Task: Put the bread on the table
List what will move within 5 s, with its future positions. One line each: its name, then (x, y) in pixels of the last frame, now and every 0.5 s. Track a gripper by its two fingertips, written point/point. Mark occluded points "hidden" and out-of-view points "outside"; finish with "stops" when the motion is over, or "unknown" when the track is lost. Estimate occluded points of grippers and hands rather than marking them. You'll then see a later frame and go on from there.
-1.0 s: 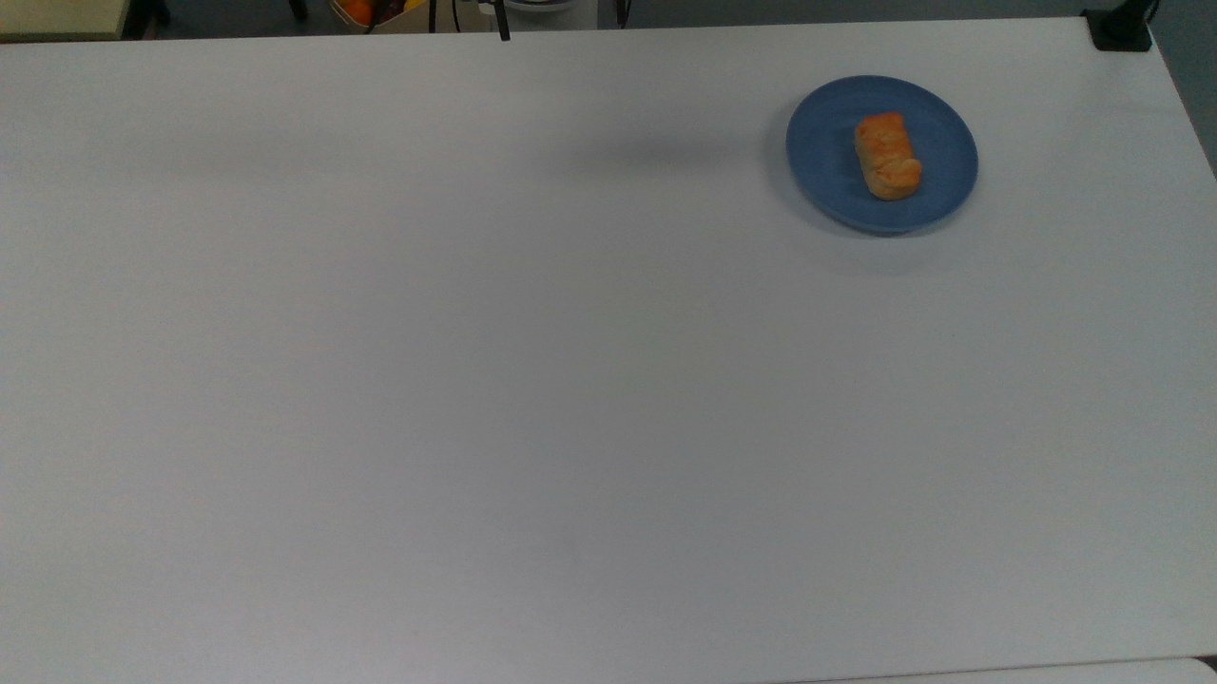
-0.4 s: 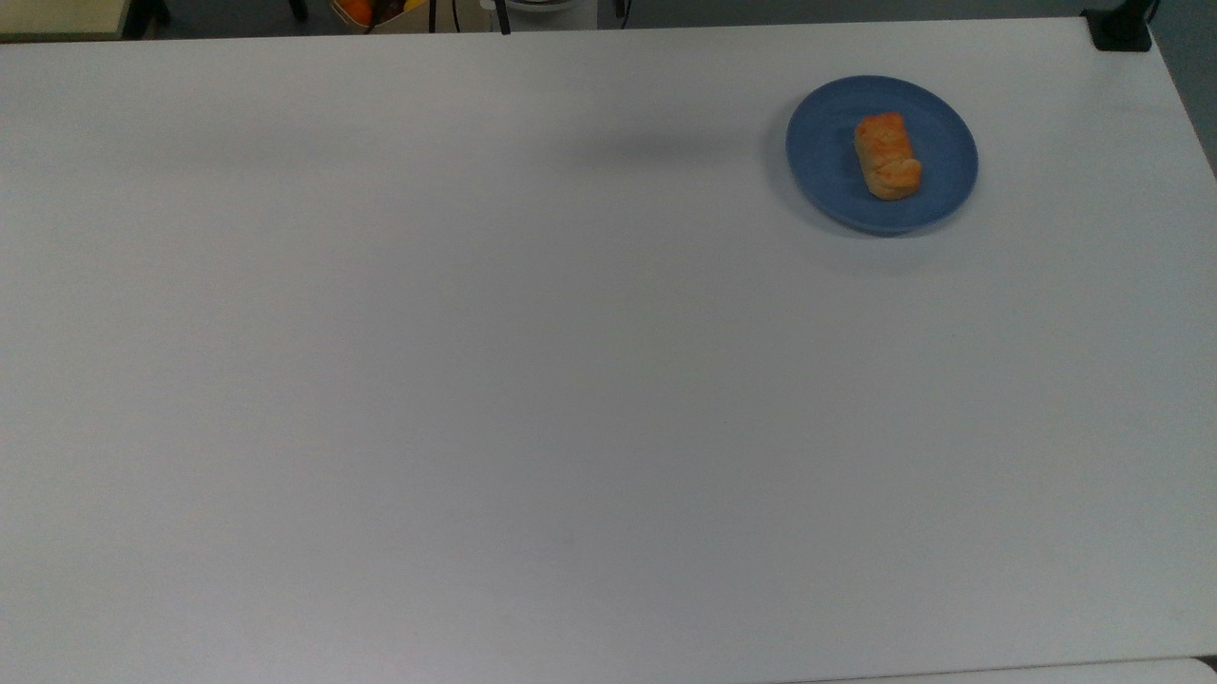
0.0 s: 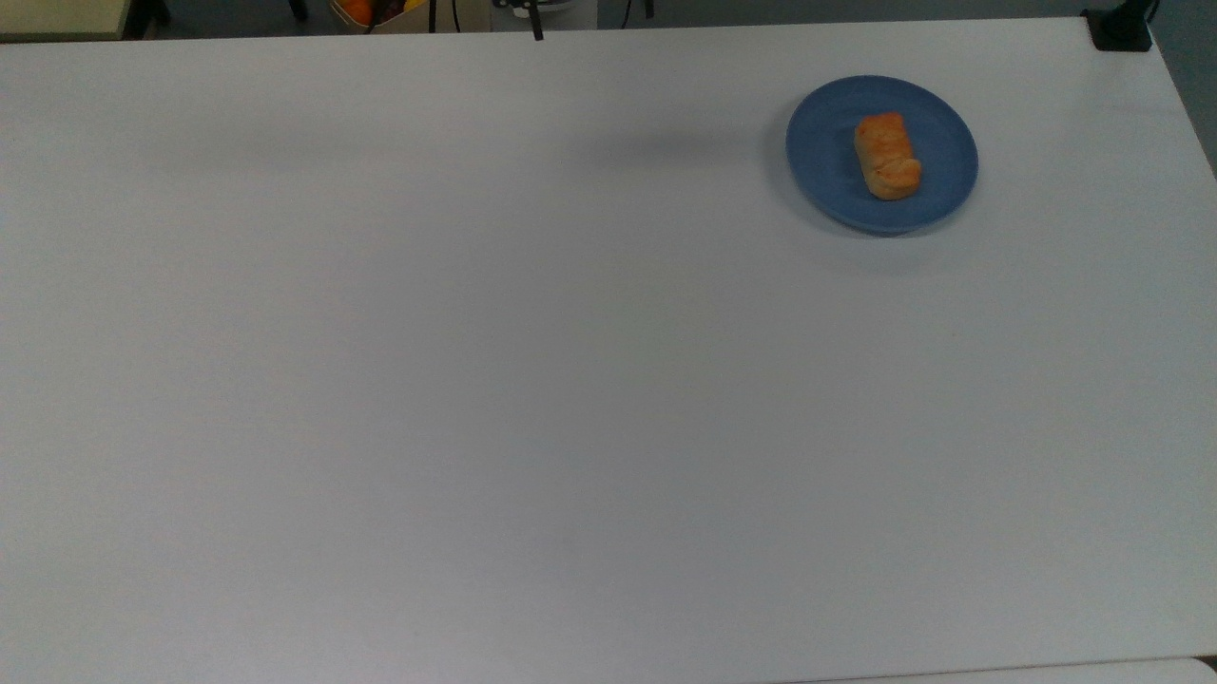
golden-brown bread: (888, 156) (888, 156) (888, 156) (888, 156) (888, 156) (888, 156) (888, 158) (898, 162) (923, 205) (941, 298) (942, 375)
black robot gripper: (538, 38)/(650, 17) (677, 33)/(777, 1) (801, 45)/(893, 17) (862, 114)/(946, 92) (859, 150)/(938, 131) (854, 166)/(925, 149) (864, 169)/(910, 155) (879, 170)/(920, 156) (901, 217)/(945, 201) (917, 315)/(962, 296) (917, 395)/(961, 375)

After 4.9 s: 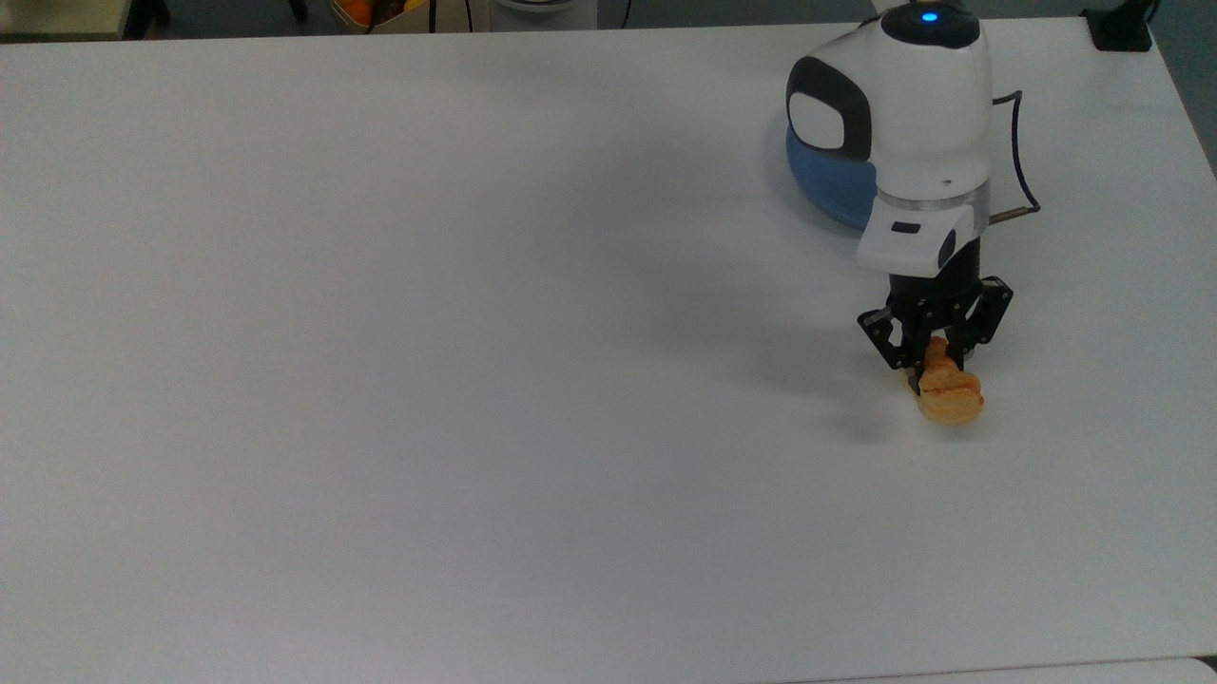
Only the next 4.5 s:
golden-brown bread: (941, 372) (949, 392) (945, 399) stops
black robot gripper: (917, 393)/(960, 372) (922, 410)/(969, 391) (915, 408)/(987, 382) (883, 373)/(976, 346) (794, 237)/(901, 223) outside outside (519, 4)/(635, 6) (486, 41)/(604, 37) (478, 49)/(595, 39)

